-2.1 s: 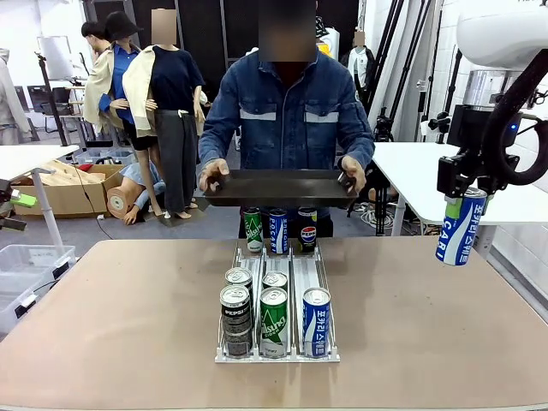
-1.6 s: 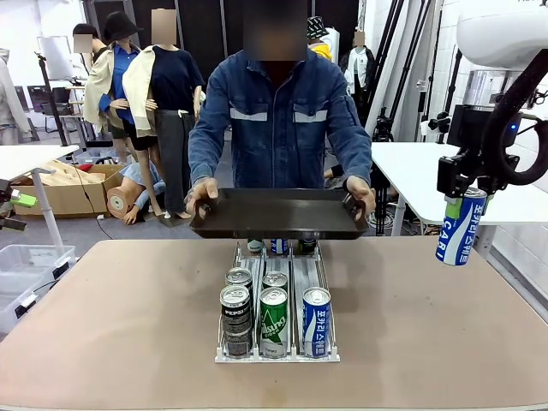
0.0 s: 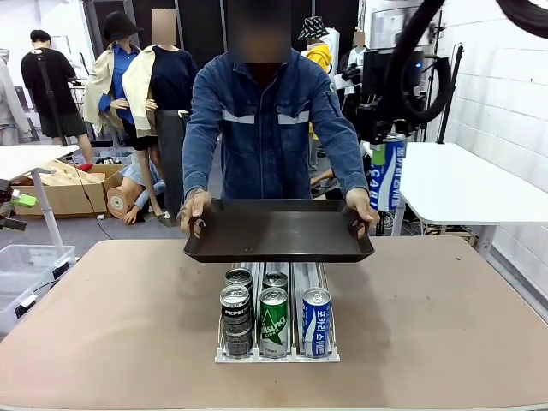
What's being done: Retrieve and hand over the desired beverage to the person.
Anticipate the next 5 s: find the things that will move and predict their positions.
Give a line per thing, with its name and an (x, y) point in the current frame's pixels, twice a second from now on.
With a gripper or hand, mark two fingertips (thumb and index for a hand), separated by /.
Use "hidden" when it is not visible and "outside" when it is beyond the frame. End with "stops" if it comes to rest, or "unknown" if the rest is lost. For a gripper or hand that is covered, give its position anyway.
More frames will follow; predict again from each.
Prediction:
blue Pocari Sweat can: (387, 173) (340, 176) (319, 185) (312, 193) (308, 202) (307, 207) stops
hand on the left: (197, 215)/(186, 233) (192, 224)/(188, 236) stops
robot's right gripper: (396, 157)/(376, 163) (348, 163)/(330, 168) (328, 175)/(311, 179) (321, 180)/(304, 184) (318, 191)/(302, 195) (316, 196)/(300, 201) (317, 196)/(299, 201) (322, 185)/(296, 192) (331, 170)/(305, 179) stops

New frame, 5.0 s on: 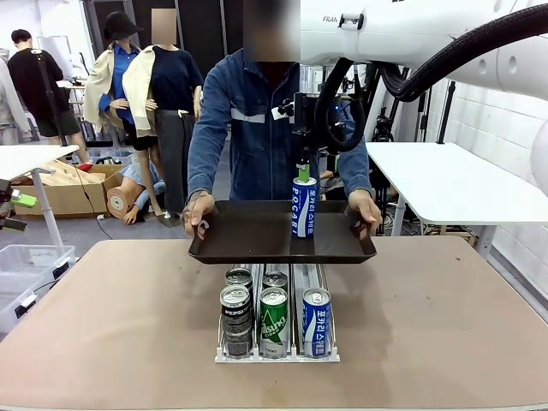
black serving tray: (283, 232) (281, 232) (281, 228) (282, 192) (281, 169) (279, 187) (280, 208) stops
blue Pocari Sweat can: (304, 207) (302, 207) (302, 203) (303, 169) (298, 149) (293, 170) (294, 193) stops
green Chilsung Cider can: hidden hidden hidden (253, 229) (253, 229) (253, 229) (253, 229) (253, 229) (253, 229) (253, 229) (252, 206)
hand on the left: (195, 223)/(190, 235) (193, 223)/(189, 235) (193, 219)/(189, 231) (202, 181)/(197, 194) (214, 159)/(210, 171) (224, 179)/(218, 190) (231, 200)/(223, 209) (241, 205)/(231, 221) (253, 207)/(240, 231) (258, 208)/(244, 236) (259, 193)/(242, 214)
hand on the right: (369, 220)/(375, 232) (367, 219)/(374, 231) (367, 216)/(373, 227) (359, 180)/(367, 195) (346, 158)/(354, 172) (334, 178)/(339, 189) (331, 204)/(337, 211) stops
robot's right gripper: (331, 171)/(304, 180) (331, 172)/(304, 180) (328, 164)/(300, 164) (356, 166)/(328, 160) (385, 177)/(361, 159) (409, 200)/(395, 173) (455, 220)/(451, 189) (477, 238)/(478, 206) (481, 244)/(484, 213) stops

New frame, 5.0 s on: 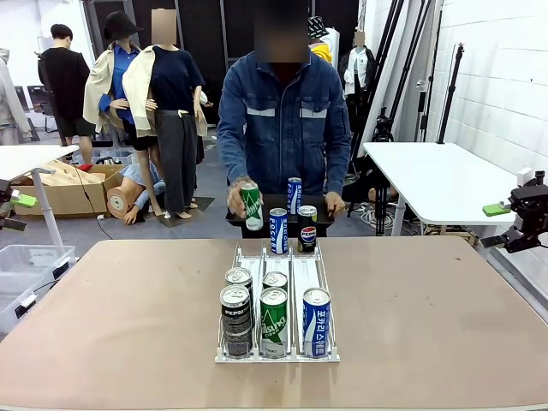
green Chilsung Cider can: (252, 206) (250, 166) (249, 150) (248, 150) (247, 150) (247, 152) (251, 185) (252, 221) (251, 230) stops
hand on the left: (259, 193)/(242, 214) (259, 157)/(240, 172) (258, 143)/(239, 156) (258, 143)/(239, 156) (258, 143)/(238, 156) (257, 144)/(237, 157) (258, 174)/(241, 191) (258, 202)/(242, 224) (250, 208)/(231, 231) (243, 203)/(224, 220) (239, 199)/(221, 212)
robot's left gripper: (33, 205)/(24, 227) (33, 205)/(24, 227) (33, 205)/(24, 227) (33, 205)/(24, 227) (33, 205)/(24, 227) (33, 205)/(24, 227) (33, 205)/(24, 227) (33, 205)/(24, 227) (33, 205)/(24, 227) (36, 205)/(28, 227) (59, 197)/(52, 225)

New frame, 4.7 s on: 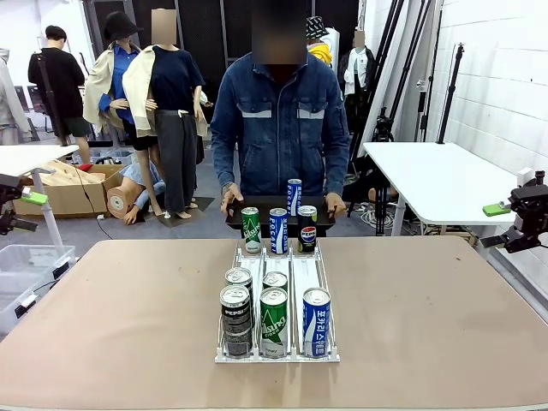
robot's left gripper: (44, 203)/(36, 227) (68, 198)/(61, 227) (103, 218)/(94, 243) (141, 224)/(127, 246) (185, 234)/(166, 251) (221, 255)/(198, 266) (243, 261)/(217, 270) (239, 258)/(214, 268) (246, 249)/(221, 257) (275, 267)/(243, 268) (290, 277)/(256, 270)

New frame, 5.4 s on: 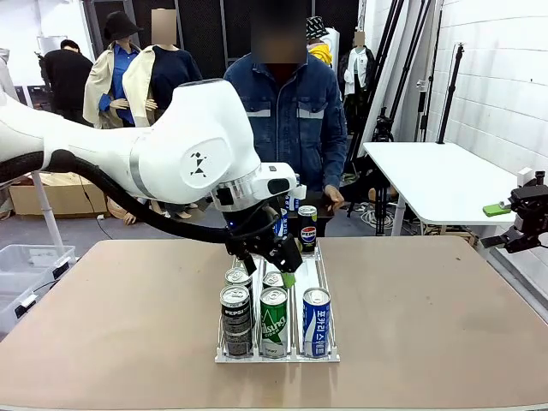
green Chilsung Cider can: (274, 323) (274, 323) (274, 323) (274, 323) (274, 323) (274, 323) (277, 323) (276, 323) (277, 318) (280, 306) (294, 278)
green Chilsung Cider can: (275, 304) (275, 304) (275, 304) (275, 304) hidden hidden hidden hidden hidden (272, 306) (271, 316)
robot's left gripper: (289, 284)/(254, 272) (291, 294)/(255, 281) (295, 300)/(259, 287) (292, 308)/(256, 295) (294, 318)/(258, 304) (295, 322)/(260, 308) (286, 318)/(264, 308) (284, 319)/(263, 309) (284, 319)/(262, 309) (288, 310)/(267, 300) (309, 271)/(286, 261)

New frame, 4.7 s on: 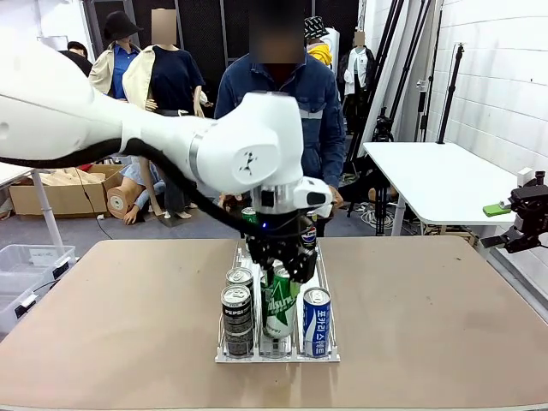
green Chilsung Cider can: (282, 301) (297, 262) (287, 227) (242, 201) (183, 192) (147, 194) (129, 196) stops
green Chilsung Cider can: (272, 306) (272, 319) stops
robot's left gripper: (294, 295)/(272, 285) (312, 255)/(289, 244) (303, 221)/(279, 212) (258, 190)/(234, 182) (183, 183)/(159, 177) (153, 182)/(129, 177) (133, 183)/(107, 180) (134, 189)/(108, 186) stops

